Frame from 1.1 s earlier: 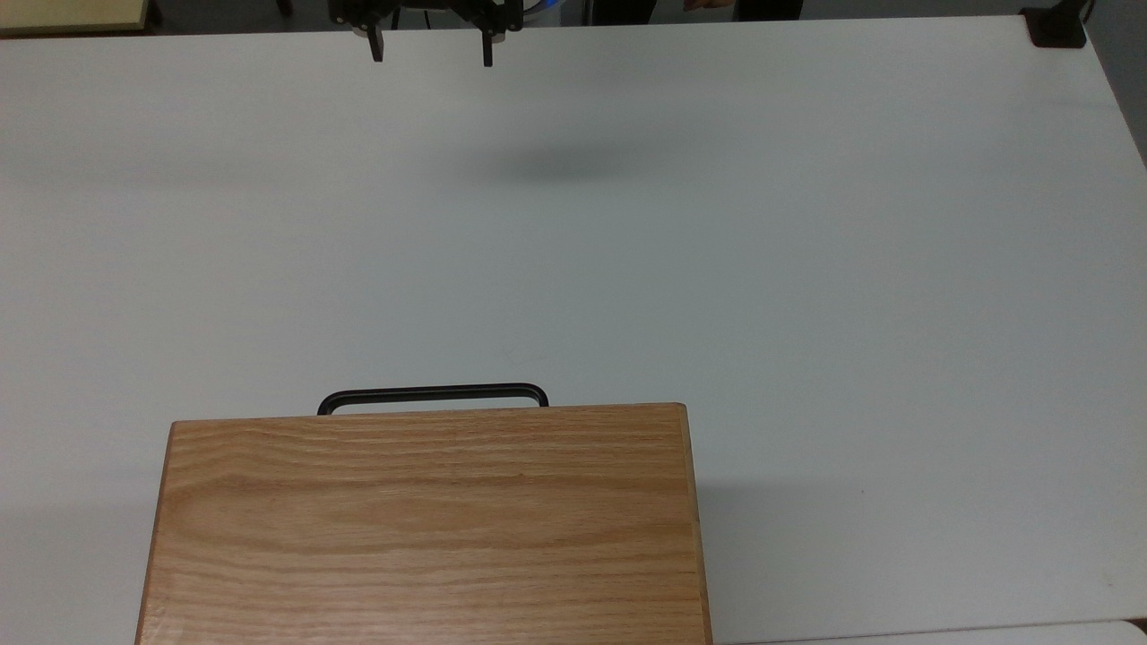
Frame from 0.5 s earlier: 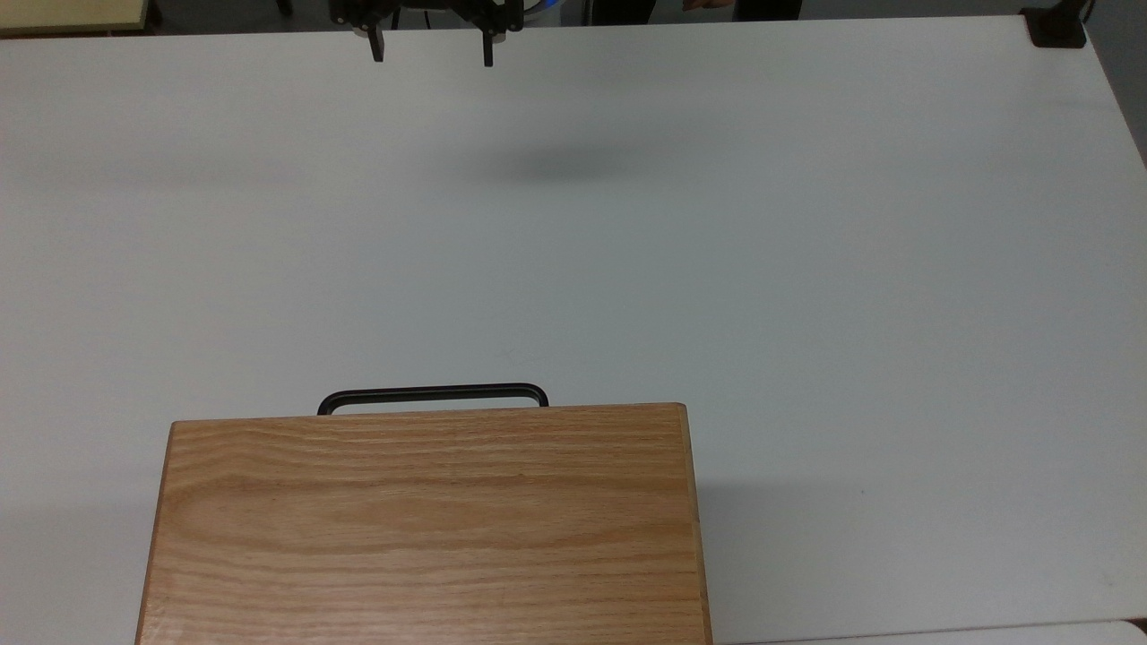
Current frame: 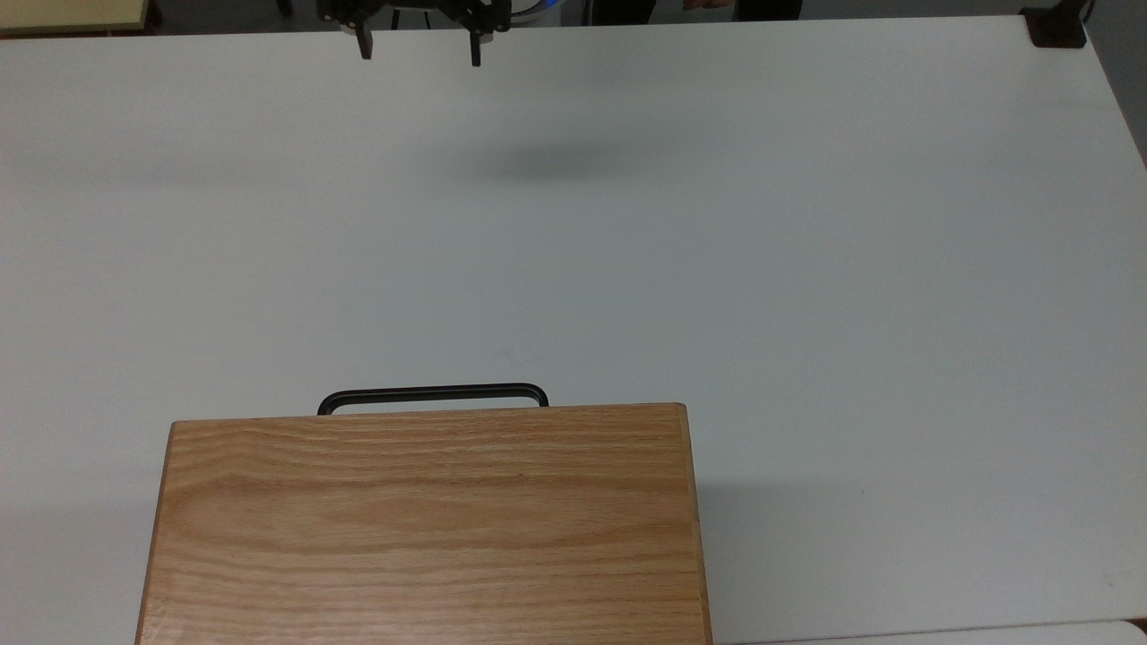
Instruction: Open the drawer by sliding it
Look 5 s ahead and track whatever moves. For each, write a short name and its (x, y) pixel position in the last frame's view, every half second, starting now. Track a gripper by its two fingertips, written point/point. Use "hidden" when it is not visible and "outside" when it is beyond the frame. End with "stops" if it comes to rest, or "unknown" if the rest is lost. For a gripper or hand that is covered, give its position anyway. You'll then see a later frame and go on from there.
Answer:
gripper: (373, 49)/(471, 56) (371, 39)/(460, 72) (404, 68)/(466, 123) (424, 164)/(437, 228) (460, 312)/(453, 360) (455, 383)/(441, 410) (449, 403)/(444, 414) (448, 406)/(445, 413) (426, 399)/(417, 412) (418, 389)/(409, 401) (418, 388)/(409, 399)

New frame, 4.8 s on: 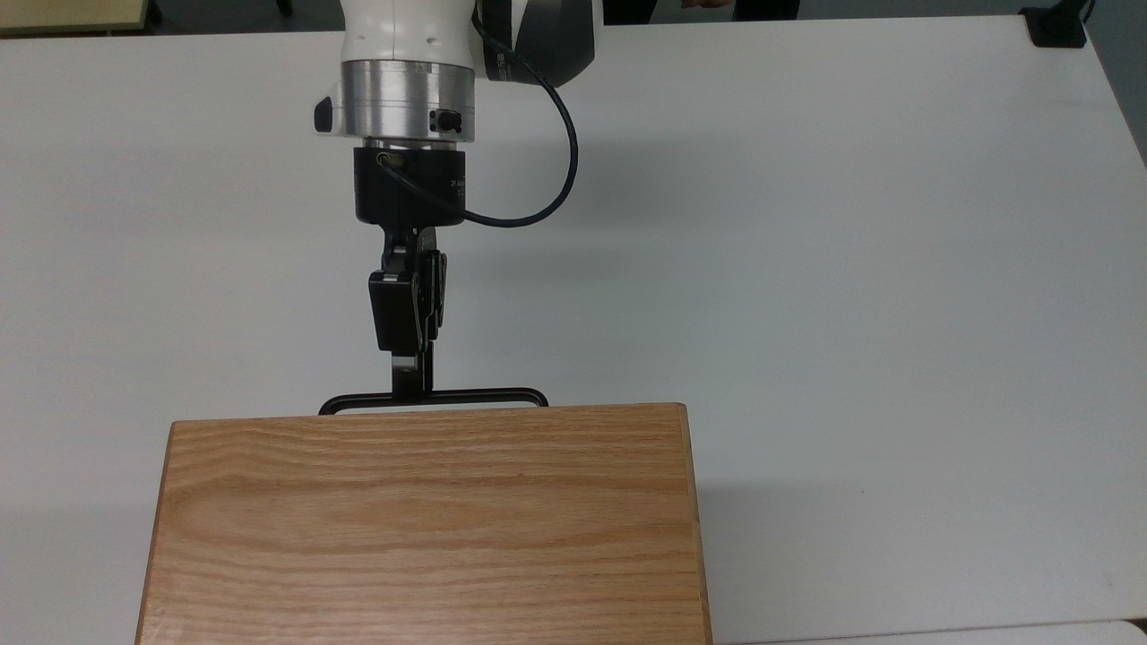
wooden drawer with black handle: (430, 541) (430, 541) (430, 541) (431, 534) (435, 488) (441, 390) (443, 337) (441, 320) stops
gripper: (416, 388)/(408, 399) (421, 388)/(412, 400) (423, 392)/(417, 400) (422, 393)/(418, 399) (425, 351)/(421, 356) (431, 253)/(428, 257) (436, 192)/(434, 196) (437, 179)/(433, 186) (425, 60)/(407, 100) (410, 6)/(454, 57) outside

